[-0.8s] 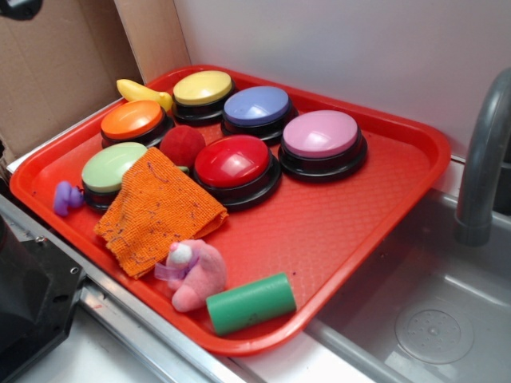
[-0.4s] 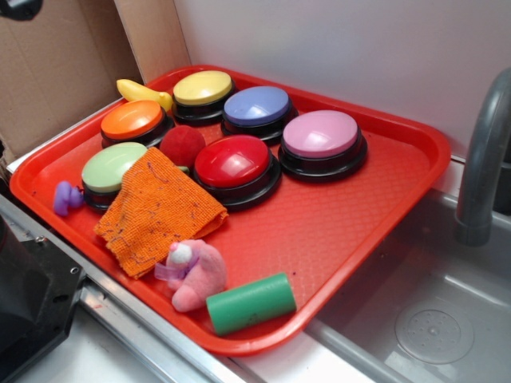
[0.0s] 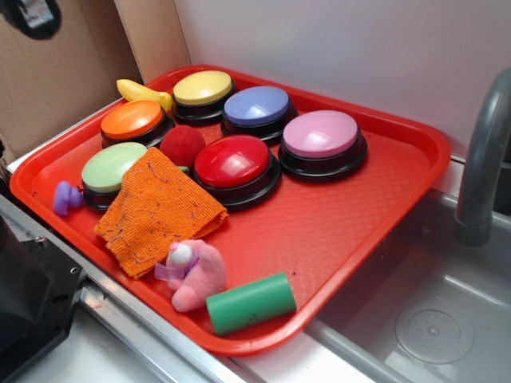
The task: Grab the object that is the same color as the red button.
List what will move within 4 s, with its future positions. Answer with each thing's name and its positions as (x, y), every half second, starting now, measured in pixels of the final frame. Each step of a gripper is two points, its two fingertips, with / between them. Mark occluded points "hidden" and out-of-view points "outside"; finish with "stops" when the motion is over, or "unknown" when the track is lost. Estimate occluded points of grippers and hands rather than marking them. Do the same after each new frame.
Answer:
red plush strawberry: (182, 148) (182, 148) (182, 148) (182, 148) (182, 149) (182, 152) (181, 150) (173, 133) (150, 89)
robot's right gripper: (22, 15)/(51, 32) (86, 46)/(101, 68) (152, 86)/(162, 112) (195, 121)/(193, 148) (188, 125)/(182, 151) (192, 142)/(184, 169) (193, 151)/(188, 171) (184, 140)/(186, 152) (131, 50)/(150, 58)

